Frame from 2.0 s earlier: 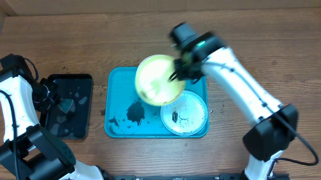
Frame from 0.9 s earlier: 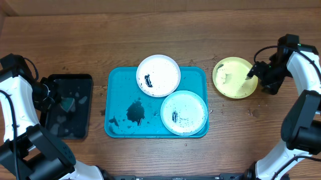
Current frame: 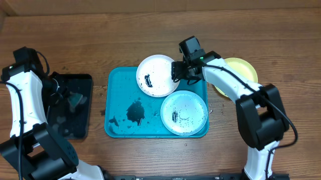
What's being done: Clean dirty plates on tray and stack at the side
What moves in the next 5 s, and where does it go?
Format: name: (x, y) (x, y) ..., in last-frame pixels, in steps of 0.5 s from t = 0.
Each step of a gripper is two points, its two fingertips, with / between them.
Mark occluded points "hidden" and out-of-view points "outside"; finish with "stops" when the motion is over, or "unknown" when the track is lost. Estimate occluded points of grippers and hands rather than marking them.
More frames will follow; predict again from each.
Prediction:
white plate: (158, 75) (158, 75) (140, 89) (139, 95) (138, 98) stops
light blue plate: (184, 113) (184, 113) (184, 113) (186, 114) (189, 114) (192, 114) stops
dark green sponge: (73, 98) (74, 97) (86, 91) (113, 89) (124, 88) (126, 90) (132, 93) (137, 97) (135, 102) (128, 101) (139, 91)
robot's left gripper: (69, 95)/(69, 95) (70, 94)/(70, 93) (83, 86)/(83, 86) (117, 83)/(117, 83) (121, 84)/(122, 84) (121, 87)/(122, 87) (127, 95)/(127, 95) (137, 92)/(137, 92) (136, 100)/(136, 100) (119, 100)/(119, 100) (140, 87)/(141, 87)
robot's right gripper: (174, 74)/(188, 74) (178, 77)/(180, 77) (161, 93)/(163, 93) (159, 104)/(160, 104) (153, 101)/(165, 100) (158, 85)/(164, 84) (160, 92)/(164, 92) (161, 94)/(162, 94) stops

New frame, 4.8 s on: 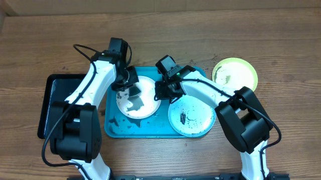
white plate: (138, 97) (140, 99) (141, 98) (141, 97) (139, 87) (138, 76) (139, 79) (171, 72) (218, 68) (235, 73) (235, 78)
dark green sponge: (133, 89) (141, 93) (119, 86) (97, 78) (75, 86) (62, 91) stops
robot's left gripper: (131, 85)/(131, 85) (141, 94)/(141, 93) (115, 94)/(115, 94) (92, 75)/(92, 75) (60, 84)/(61, 83) (57, 88)/(57, 88) stops
robot's right gripper: (161, 96)/(162, 96) (161, 96)/(162, 96) (161, 97)/(161, 97) (164, 92)/(164, 92) (162, 72)/(162, 72) (147, 67)/(147, 67) (148, 69)/(148, 69) (189, 68)/(189, 68) (251, 74)/(251, 74) (250, 81)/(260, 86) (212, 93)/(233, 99)

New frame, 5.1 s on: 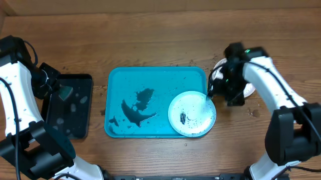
light blue plate: (192, 114) (192, 114) (192, 114) (180, 110) (168, 106) (156, 102) (157, 103) (157, 104) (157, 107) stops
dark green sponge: (63, 92) (63, 92) (64, 91) (92, 90) (119, 90) (146, 89) (145, 98) (144, 108) (154, 98) (156, 105) (130, 98)
robot's left gripper: (58, 88)/(59, 88) (58, 88)/(59, 88) (59, 88)/(59, 88) (61, 87)/(61, 87) (103, 76)/(103, 76) (144, 84)/(144, 84) (162, 103)/(162, 103) (141, 106)/(141, 106) (148, 90)/(148, 90) (158, 105)/(158, 105) (127, 102)/(127, 102)
robot's right gripper: (208, 101)/(228, 106) (208, 120)/(222, 122) (210, 119)/(215, 120) (209, 111)/(209, 111) (179, 103)/(179, 103) (178, 106)/(178, 106) (178, 107)/(178, 107) (179, 110)/(179, 110) (179, 111)/(179, 111) (179, 111)/(179, 111) (177, 112)/(177, 112)

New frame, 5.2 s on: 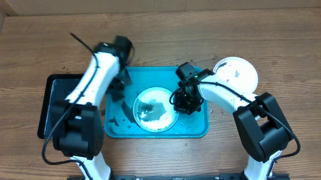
light blue plate: (156, 109) (157, 87) (148, 83) (148, 81) (151, 77) (160, 77) (170, 77) (213, 67) (244, 66) (235, 78) (235, 78)
dark green sponge: (117, 93) (70, 91) (71, 100) (69, 102) (68, 105) stops
robot's left gripper: (113, 90)/(113, 90) (66, 87)/(66, 87) (66, 96)/(66, 96) (58, 106)/(66, 93) (56, 109)/(69, 88) stops
robot's right gripper: (179, 112)/(179, 112) (180, 87)/(180, 87) (171, 75)/(171, 75) (166, 77)/(166, 77) (168, 73)/(168, 73) (168, 72)/(168, 72) (182, 75)/(182, 75) (242, 58)/(242, 58) (265, 83)/(265, 84) (243, 82)/(259, 96) (251, 97)/(275, 113)

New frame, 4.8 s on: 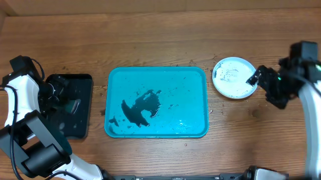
robot's left gripper: (57, 109)/(69, 88) (57, 109)/(69, 88) (57, 109)/(69, 88) (57, 109)/(69, 88) (57, 109)/(69, 88) (57, 109)/(69, 88) (57, 109)/(69, 88) (57, 109)/(69, 88) (57, 109)/(69, 88) (56, 106)/(68, 85) (66, 61)/(90, 50)
robot's right gripper: (247, 84)/(267, 99) (254, 108)/(279, 125) (247, 96)/(273, 106) (230, 105)/(254, 103) (228, 104)/(251, 99) (234, 100)/(257, 98) (242, 99)/(267, 102) stops

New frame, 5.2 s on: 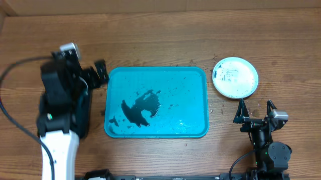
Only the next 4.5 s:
robot's left gripper: (77, 69)/(103, 63) (86, 100)/(111, 95) (87, 103)/(113, 100) (90, 106)/(115, 104) (92, 106)/(118, 105) stops

